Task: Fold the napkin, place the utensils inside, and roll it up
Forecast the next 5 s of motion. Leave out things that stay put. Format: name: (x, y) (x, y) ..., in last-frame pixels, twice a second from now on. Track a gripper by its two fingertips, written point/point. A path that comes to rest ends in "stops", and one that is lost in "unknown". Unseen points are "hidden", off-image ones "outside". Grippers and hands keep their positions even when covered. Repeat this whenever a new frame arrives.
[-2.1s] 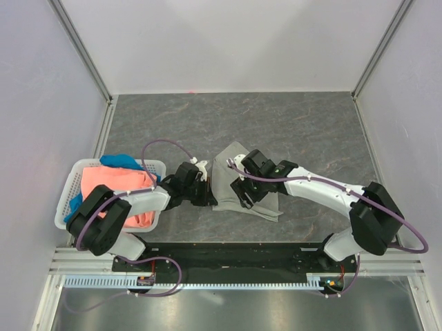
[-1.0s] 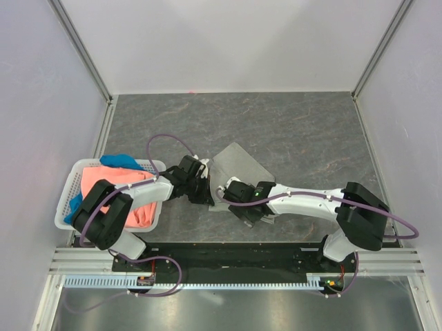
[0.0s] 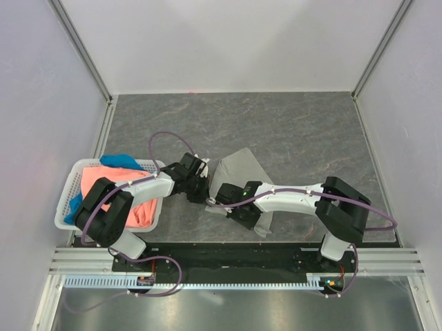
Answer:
robot's right gripper: (251, 226)/(251, 226) (245, 228)/(245, 228) (245, 223)/(250, 219) (246, 235)/(257, 223) (255, 239)/(260, 233) (257, 236)/(258, 235) (257, 235)/(261, 234) (244, 224)/(254, 219) (249, 239)/(259, 234) (254, 235)/(264, 231) (233, 212)/(242, 205)

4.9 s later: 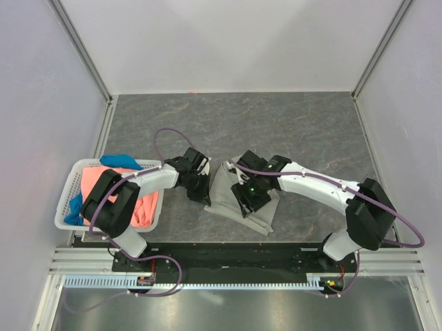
grey cloth napkin: (244, 194) (244, 193) (244, 193) (245, 197) (246, 202) (247, 204) (248, 205) (248, 205) (246, 201) stops
robot's left gripper: (210, 204)/(210, 204) (211, 204)/(211, 204) (211, 204)/(211, 204) (201, 202)/(211, 202) (196, 203)/(210, 203) (199, 205)/(212, 204) (207, 204)/(215, 203) (214, 206)/(214, 206) stops
robot's right gripper: (244, 217)/(254, 211) (225, 218)/(232, 208) (228, 220)/(233, 211) (228, 219)/(230, 217) (226, 226)/(227, 224) (229, 225)/(230, 225) (230, 225)/(231, 224) (231, 224)/(231, 224) (232, 210)/(238, 205) (229, 226)/(235, 214) (230, 224)/(235, 214)

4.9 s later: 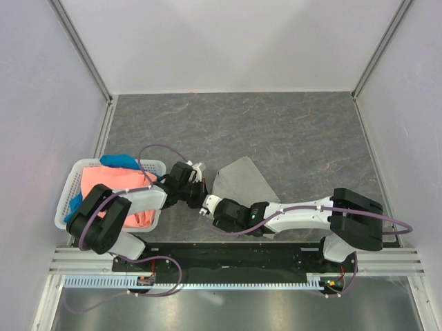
grey cloth napkin: (244, 197) (245, 199) (247, 207) (250, 207) (250, 207) (249, 207) (247, 205) (243, 202) (238, 200) stops
robot's left gripper: (214, 207)/(214, 207) (208, 204)/(217, 204) (196, 207)/(209, 206) (202, 209)/(213, 211) (210, 207)/(217, 208) (217, 206)/(218, 207) (216, 207)/(216, 207) (210, 206)/(210, 206) (206, 205)/(206, 205) stops
robot's right gripper: (231, 225)/(236, 214) (229, 223)/(230, 220) (231, 230)/(232, 228) (233, 225)/(234, 225) (232, 225)/(233, 225) (232, 225)/(233, 225) (231, 213)/(236, 210) (235, 215)/(244, 206) (248, 233)/(259, 224) (255, 234)/(264, 228) (258, 234)/(261, 233)

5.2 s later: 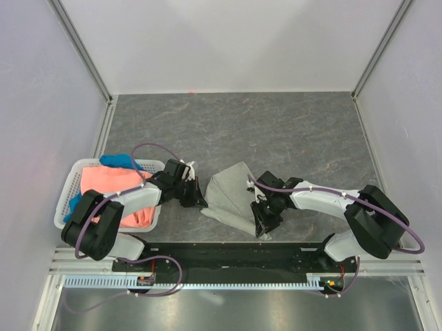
robot's right gripper: (257, 236)/(261, 235) (247, 211)/(260, 203) (230, 223)/(237, 210) (232, 228)/(238, 218) (232, 225)/(234, 222) (234, 229)/(236, 227) (233, 230)/(234, 230) (232, 228)/(233, 228) (232, 217)/(238, 215) (229, 223)/(236, 210) (231, 228)/(237, 215)

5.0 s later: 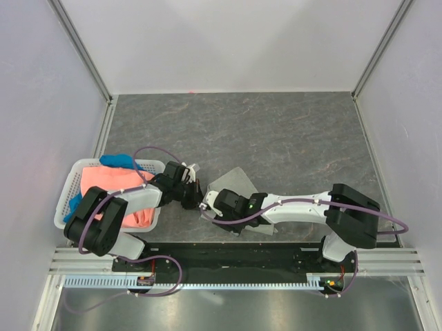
grey cloth napkin: (239, 203) (241, 208) (243, 214) (242, 216) (242, 216) (242, 215) (242, 213) (242, 212) (242, 212) (242, 216) (242, 217)
robot's right gripper: (231, 228)/(237, 215) (233, 224)/(235, 220) (234, 229)/(237, 227) (233, 229)/(235, 229) (233, 229)/(235, 228) (233, 215)/(241, 209) (226, 231)/(233, 217) (230, 228)/(235, 215) (231, 224)/(234, 218) stops

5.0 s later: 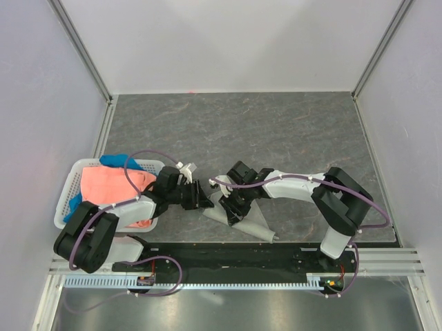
robot's right gripper: (230, 225)/(232, 221) (233, 221)/(239, 211) (230, 223)/(237, 208) (234, 221)/(236, 216) (234, 226)/(236, 223) (235, 226)/(236, 225) (234, 226)/(236, 225) (234, 217)/(241, 213) (228, 231)/(237, 217) (232, 227)/(240, 214) (235, 222)/(239, 213)

